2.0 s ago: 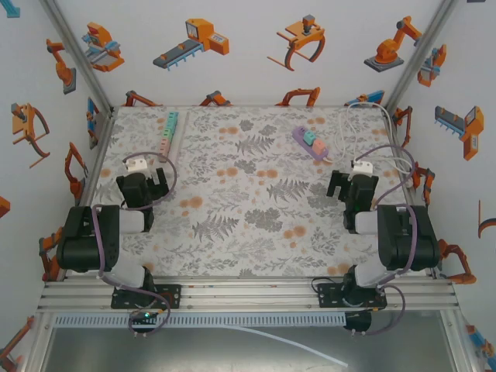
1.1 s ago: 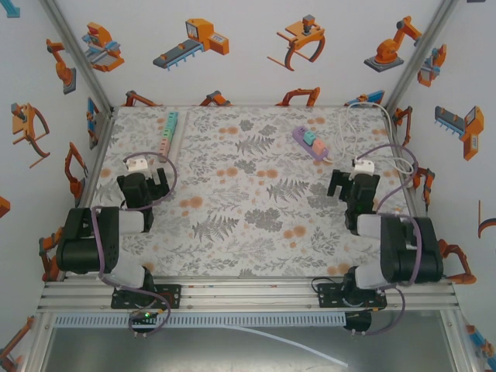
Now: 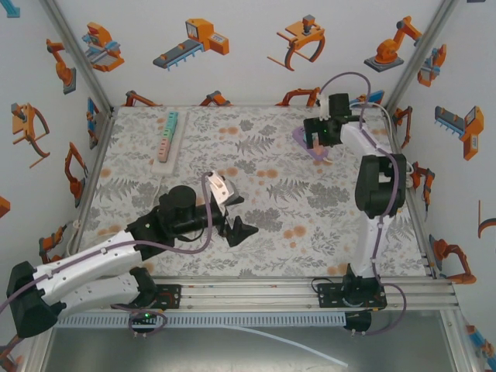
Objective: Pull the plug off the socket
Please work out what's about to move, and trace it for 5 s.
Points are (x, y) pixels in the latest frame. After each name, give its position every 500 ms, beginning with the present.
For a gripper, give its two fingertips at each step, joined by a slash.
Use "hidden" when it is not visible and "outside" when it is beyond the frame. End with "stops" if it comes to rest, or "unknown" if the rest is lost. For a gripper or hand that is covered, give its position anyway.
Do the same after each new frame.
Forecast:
purple power strip: (310, 143) (310, 143) (291, 164) (260, 217) (253, 242) (253, 246) stops
pink plug: (319, 146) (318, 146) (300, 167) hidden hidden hidden (269, 246) stops
teal plug: (309, 138) hidden hidden hidden hidden hidden (253, 244) stops
robot's left gripper: (246, 193)/(259, 220) (240, 189)/(256, 216) (221, 197)/(237, 224) (212, 210)/(222, 242) (214, 212)/(223, 244) (215, 211)/(224, 243) (206, 194)/(230, 209) (222, 211)/(236, 214) (227, 223)/(239, 225) (230, 226)/(240, 227) (231, 227)/(241, 228)
robot's right gripper: (308, 134)/(332, 132) (303, 141)/(316, 137) (285, 163)/(294, 157) (253, 217)/(258, 205) (251, 251)/(253, 238) (249, 251)/(253, 229) (266, 247)/(269, 226) (263, 253)/(264, 239) (260, 251)/(260, 242) stops

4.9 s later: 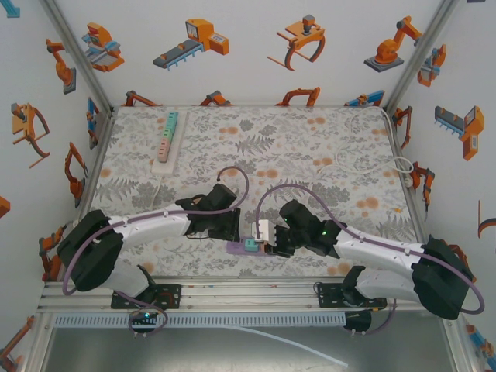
pink plug: (267, 246) (270, 245) (269, 239) (278, 218) (294, 224) (291, 245) (288, 253) stops
robot's left gripper: (231, 226)/(241, 228) (233, 226)/(243, 228) (235, 226)/(245, 228) (234, 225)/(244, 227) (221, 228)/(235, 230) (223, 220)/(236, 227) (215, 220)/(234, 230) (211, 218)/(232, 228) (204, 219)/(227, 226) (200, 223)/(223, 225) (205, 231)/(226, 232)
robot's right gripper: (259, 250)/(260, 241) (260, 249)/(261, 240) (260, 240)/(261, 231) (266, 215)/(272, 208) (298, 211)/(306, 213) (293, 237)/(299, 240) (286, 240)/(294, 245) (291, 241)/(301, 247) (287, 220)/(302, 217) (261, 251)/(263, 231) (243, 255)/(242, 240)

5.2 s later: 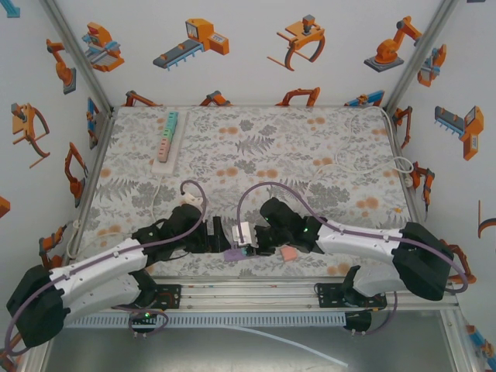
teal plug: (248, 249) (247, 247) (246, 246) (246, 245) (249, 244) (250, 232) (255, 233) (263, 252) (266, 258) stops
robot's left gripper: (208, 233)/(227, 232) (220, 232)/(231, 231) (223, 230)/(232, 229) (225, 228)/(235, 228) (228, 227)/(238, 228) (228, 226)/(239, 227) (221, 221)/(236, 224) (220, 209)/(236, 232) (223, 218)/(234, 245) (219, 213)/(233, 240) (209, 204)/(228, 226)
robot's right gripper: (239, 252)/(238, 244) (238, 252)/(237, 243) (237, 248)/(236, 239) (238, 247)/(238, 238) (241, 246)/(241, 237) (237, 232)/(238, 223) (263, 211)/(269, 210) (271, 239)/(277, 241) (271, 243)/(276, 246) (270, 243)/(276, 247) (275, 233)/(284, 238)

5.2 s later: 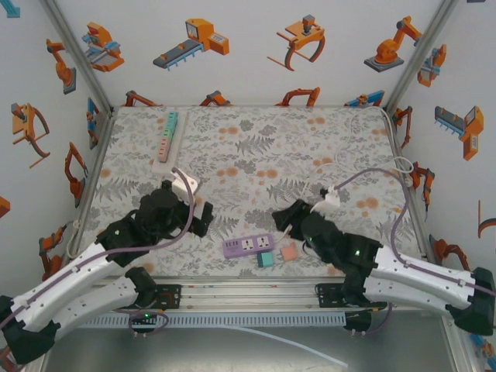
white power strip with pastel plugs: (170, 142) (170, 142) (170, 142) (170, 142) (199, 150) (227, 181) (235, 201) stops
teal plug: (173, 116) (173, 116) (173, 116) (175, 117) (211, 129) (248, 168) (258, 192) stops
robot's left gripper: (188, 189)/(214, 204) (146, 141)/(173, 139) (159, 124)/(183, 126) (168, 133)/(184, 135) (193, 139)/(207, 144) (234, 169)/(241, 185) (245, 192)/(248, 210) (246, 192)/(250, 211) (246, 176)/(253, 201) (193, 170)/(218, 183) (164, 202)/(186, 190)
robot's right gripper: (284, 203)/(297, 208) (273, 173)/(298, 178) (277, 175)/(300, 180) (278, 179)/(301, 185) (284, 177)/(307, 183) (298, 185)/(321, 191) (310, 196)/(334, 201) (307, 198)/(332, 202) (301, 194)/(329, 192) (271, 190)/(286, 169) (254, 193)/(253, 174)

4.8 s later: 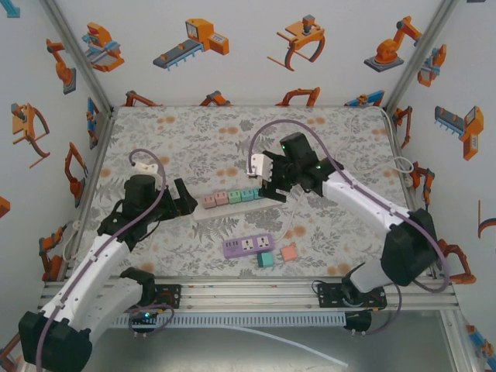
robot's left gripper: (167, 195)/(191, 190) (171, 204)/(187, 194) (173, 203)/(186, 196) (183, 191)/(192, 187) (191, 190)/(198, 188) (191, 190)/(199, 188) (191, 189)/(200, 188) (191, 189)/(200, 188) (191, 188)/(200, 187) (191, 188)/(200, 188) (188, 193)/(199, 193)
robot's right gripper: (257, 190)/(260, 169) (250, 198)/(249, 186) (250, 197)/(249, 189) (250, 196)/(249, 188) (249, 195)/(249, 188) (249, 194)/(249, 187) (249, 194)/(249, 186) (249, 193)/(249, 186) (250, 193)/(250, 186) (247, 190)/(247, 182) (244, 179)/(246, 172)

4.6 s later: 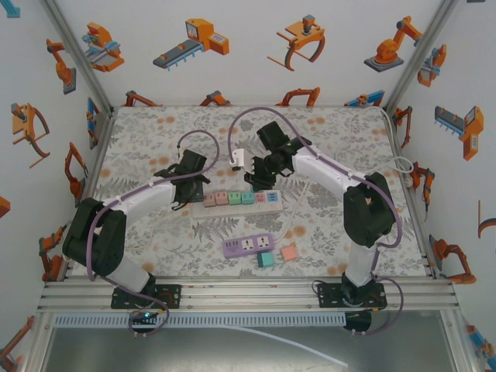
teal plug: (257, 185) (267, 190) (277, 194) (279, 211) (279, 223) stops
robot's left gripper: (191, 188)/(199, 187) (187, 194)/(199, 193) (204, 171)/(219, 175) (219, 183)/(234, 197) (216, 184)/(232, 198) (208, 182)/(228, 194) (173, 179)/(200, 180) (166, 182)/(190, 178) (181, 186)/(194, 183) (188, 189)/(198, 187) (191, 189)/(201, 187)
robot's right gripper: (245, 187)/(245, 179) (246, 173)/(250, 166) (277, 172)/(284, 173) (281, 205)/(287, 209) (281, 208)/(288, 212) (288, 207)/(298, 211) (272, 181)/(282, 172) (243, 200)/(243, 183) (237, 207)/(235, 192) (235, 205)/(234, 192) (236, 203)/(236, 193)

